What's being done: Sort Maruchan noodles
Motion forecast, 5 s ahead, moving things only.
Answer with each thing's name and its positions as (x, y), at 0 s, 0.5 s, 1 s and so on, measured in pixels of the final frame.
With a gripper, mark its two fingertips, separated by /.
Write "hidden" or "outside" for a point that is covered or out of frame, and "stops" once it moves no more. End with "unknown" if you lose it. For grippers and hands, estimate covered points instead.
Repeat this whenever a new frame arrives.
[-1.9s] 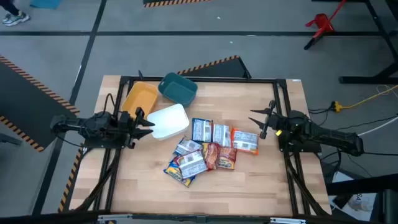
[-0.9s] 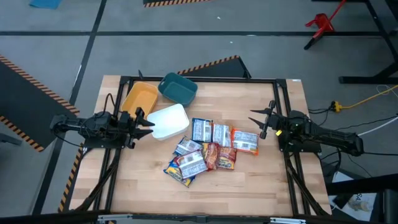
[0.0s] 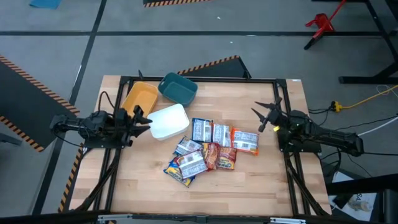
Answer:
robot's left gripper: (152, 121)/(151, 126) (151, 114)/(150, 119) (148, 107)/(147, 111) (147, 106)/(147, 110) (146, 104)/(146, 108) (145, 107)/(142, 110) (166, 114)/(166, 119) (187, 151)/(185, 157) (184, 160)/(182, 168) (186, 153)/(185, 163) (182, 151)/(181, 160)
robot's right gripper: (252, 108)/(255, 103) (254, 105)/(258, 99) (254, 104)/(258, 99) (255, 103)/(259, 98) (251, 127)/(250, 120) (267, 128)/(262, 123) (257, 120)/(255, 115) (249, 127)/(248, 119) stops

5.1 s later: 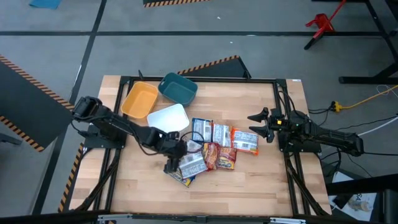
dark red noodle packet with white label: (191, 164) (191, 163) (193, 164) (194, 165) (193, 165) (187, 144) (174, 122) (161, 110) (149, 98) (142, 93) (141, 99)
robot's left gripper: (181, 152)/(180, 162) (181, 158)/(180, 168) (183, 156)/(182, 165) (184, 159)/(184, 160) (187, 157)/(187, 157) (184, 136)/(184, 136) (163, 115)/(163, 115) (156, 111)/(156, 111) (139, 93)/(139, 93) (132, 95)/(132, 95) (133, 100)/(134, 100)

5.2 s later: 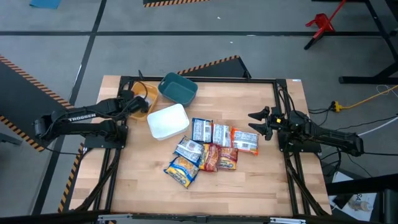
robot's left gripper: (134, 102)/(136, 102) (142, 100)/(148, 102) (182, 115)/(183, 121) (196, 147)/(195, 154) (176, 162)/(176, 169) (166, 166)/(166, 173) (167, 168)/(168, 175) (173, 162)/(174, 169) (172, 162)/(174, 172) (169, 165)/(171, 179) (169, 163)/(172, 177)

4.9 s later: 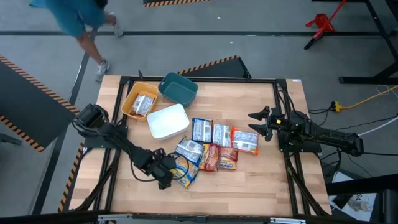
blue and yellow noodle packet: (182, 172) (184, 171) (186, 171) (188, 165) (187, 140) (186, 115) (180, 110) (174, 116) (170, 120) stops
robot's left gripper: (169, 163)/(172, 177) (170, 166)/(171, 172) (172, 175)/(172, 175) (179, 175)/(179, 175) (184, 159)/(184, 159) (184, 124)/(184, 124) (176, 114)/(176, 114) (168, 121)/(168, 121) (166, 125)/(166, 125) (166, 129)/(167, 130) (165, 128)/(169, 133)

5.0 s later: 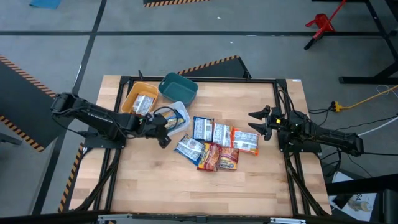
robot's left gripper: (165, 128)/(169, 133) (177, 133)/(180, 139) (179, 139)/(182, 145) (198, 149)/(198, 156) (210, 143)/(210, 151) (219, 137)/(218, 144) (221, 141)/(220, 148) (221, 145)/(219, 152) (219, 147)/(217, 153) (218, 149)/(216, 155) (214, 153)/(214, 153)

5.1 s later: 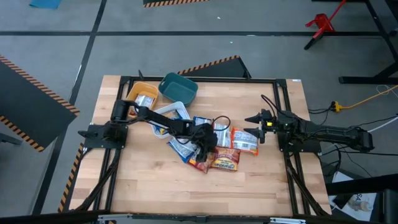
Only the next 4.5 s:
red noodle packet: (203, 159) (211, 151) (208, 133) (205, 114) (200, 96) (194, 90) (191, 86) (187, 83) (179, 83) (178, 85)
robot's left gripper: (215, 153)/(215, 153) (219, 141)/(219, 141) (215, 122)/(215, 122) (207, 105)/(207, 105) (197, 89)/(197, 89) (189, 80)/(189, 80) (184, 77)/(184, 77) (181, 75)/(181, 75) (176, 78)/(176, 78) (177, 81)/(177, 81)

